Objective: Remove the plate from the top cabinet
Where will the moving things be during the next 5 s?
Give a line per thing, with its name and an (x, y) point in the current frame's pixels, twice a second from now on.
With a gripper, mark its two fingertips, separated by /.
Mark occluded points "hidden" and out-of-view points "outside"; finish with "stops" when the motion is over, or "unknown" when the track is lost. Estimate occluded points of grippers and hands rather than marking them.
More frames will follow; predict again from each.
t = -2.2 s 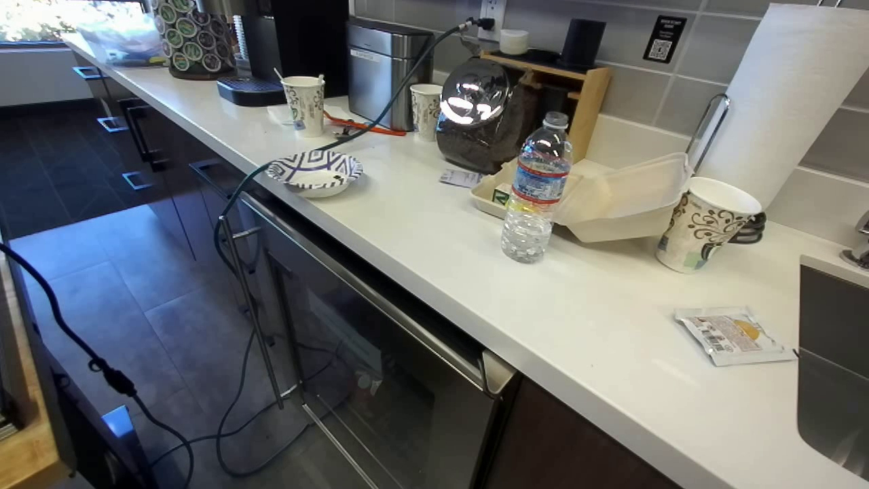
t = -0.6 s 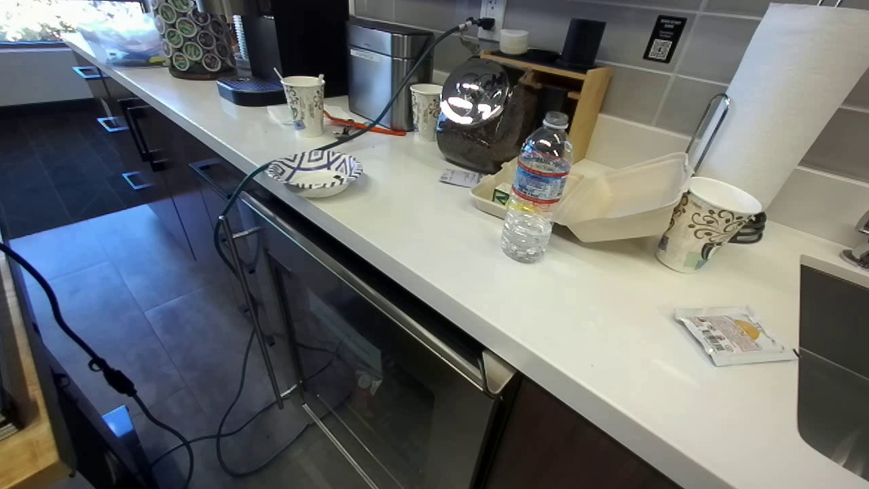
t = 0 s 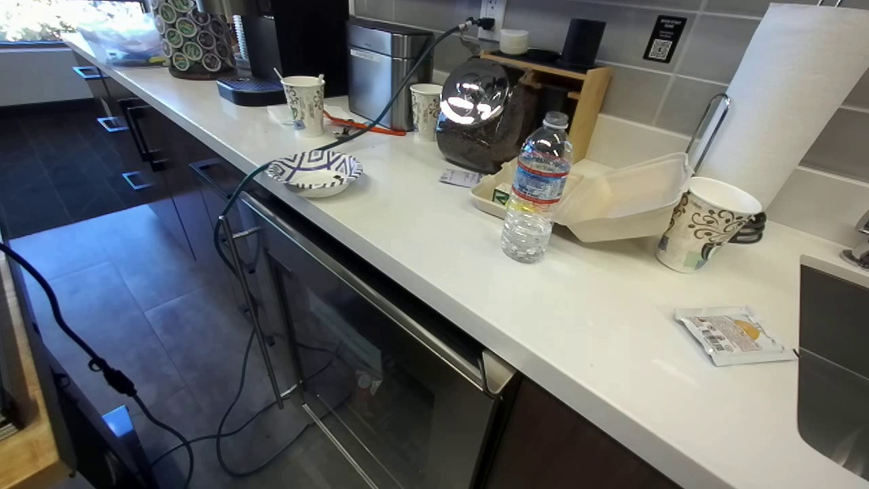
patterned paper plate with food: hidden hidden hidden hidden hidden (367, 1) (332, 80) (343, 102) (384, 116) (385, 155) (388, 164)
gripper: outside outside outside outside outside outside (281, 76)/(283, 75) (302, 69)/(304, 68) (337, 118)/(339, 117) (338, 157)/(340, 156) (340, 167)/(342, 166)

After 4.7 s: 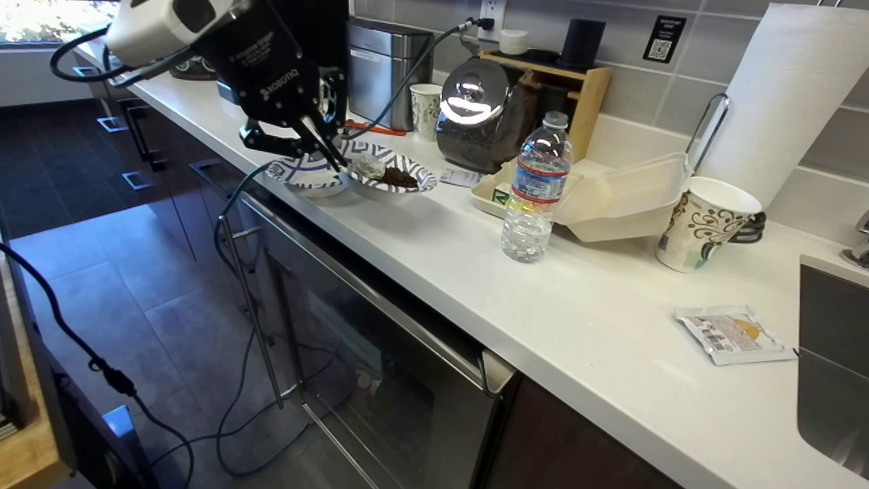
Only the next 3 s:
patterned paper plate with food: (386, 168) (389, 161) (392, 154) (401, 166) (409, 186) (413, 201) (413, 201)
gripper: (340, 168)/(341, 166) (340, 164)/(342, 163) (350, 156)/(351, 155) (363, 166)/(364, 165) (378, 195)/(379, 194) (374, 227)/(393, 209) (326, 225)/(367, 184)

